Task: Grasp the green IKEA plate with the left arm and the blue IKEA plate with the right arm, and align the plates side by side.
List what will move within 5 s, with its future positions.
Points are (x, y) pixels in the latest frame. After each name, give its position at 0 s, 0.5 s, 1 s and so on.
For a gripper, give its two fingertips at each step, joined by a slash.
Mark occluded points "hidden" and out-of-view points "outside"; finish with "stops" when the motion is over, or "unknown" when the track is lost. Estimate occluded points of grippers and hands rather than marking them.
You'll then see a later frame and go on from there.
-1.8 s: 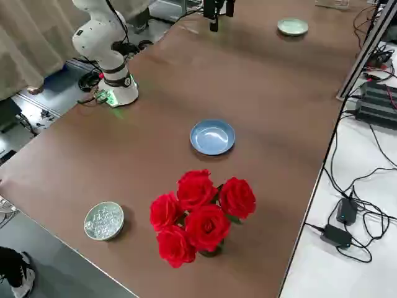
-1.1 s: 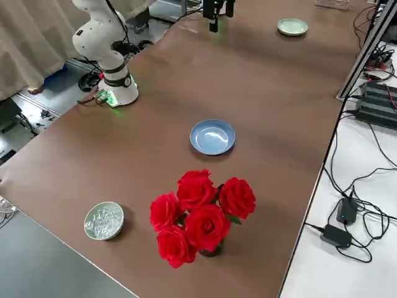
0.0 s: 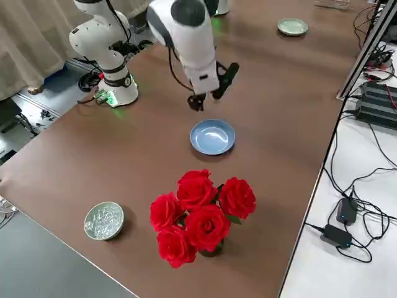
blue plate: (212, 137) (212, 137) (212, 137) (212, 137) (216, 133) (220, 129) (227, 122) (233, 114) (239, 107) (244, 101) (249, 96)
robot's left gripper: outside outside (299, 1)/outside (295, 13)/(298, 8) (297, 18)/(299, 13) (296, 20)/(299, 15) (296, 20)/(299, 15) (294, 23)/(298, 17) (294, 23)/(297, 18) (292, 26)/(296, 21) (291, 27)/(294, 22)
robot's right gripper: (201, 109)/(211, 92) (198, 135)/(206, 120) (199, 147)/(206, 134) (198, 152)/(205, 140) (200, 152)/(206, 141) (208, 144)/(211, 138) (217, 135)/(220, 129) (221, 129)/(224, 122) (227, 122)/(230, 116) (232, 113)/(235, 107) (239, 107)/(242, 101)

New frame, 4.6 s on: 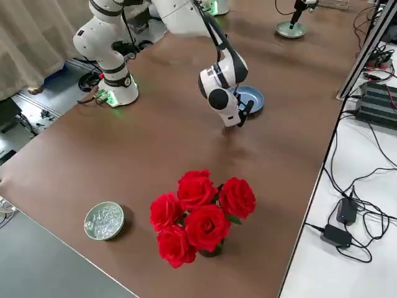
blue plate: (245, 100) (250, 95) (255, 89) (259, 85) (261, 83) (263, 81) (268, 77) (271, 74) (273, 72) (275, 71) (277, 70)
green plate: (291, 30) (290, 31) (290, 32) (289, 33) (289, 34) (289, 35) (289, 38) (290, 41) (291, 43) (291, 44) (292, 46)
robot's left gripper: (291, 27)/(295, 21) (291, 28)/(294, 23) (291, 30)/(294, 24) (289, 31)/(290, 25) (288, 32)/(288, 25) (290, 33)/(289, 26) (297, 36)/(295, 30) (304, 39)/(301, 34) (306, 41)/(303, 35) (306, 44)/(303, 38) (306, 45)/(302, 39)
robot's right gripper: (232, 112)/(236, 106) (240, 105)/(243, 99) (243, 99)/(246, 93) (245, 94)/(249, 88) (248, 95)/(252, 89) (252, 90)/(255, 84) (255, 87)/(258, 81) (257, 81)/(261, 75) (258, 78)/(262, 73) (261, 78)/(265, 73) (263, 78)/(267, 73)

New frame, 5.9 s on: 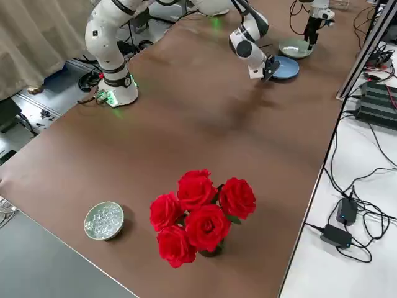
robot's left gripper: (310, 47)/(305, 41) (310, 48)/(305, 42) (310, 48)/(305, 42) (309, 48)/(304, 42) (308, 47)/(303, 41) (308, 31)/(306, 25) outside outside outside outside outside
robot's right gripper: (266, 74)/(270, 69) (267, 74)/(272, 68) (265, 76)/(275, 65) (266, 80)/(275, 68) (268, 82)/(276, 68) (261, 78)/(266, 64) (252, 71)/(258, 57) (233, 42)/(243, 27) (225, 39)/(236, 25) stops

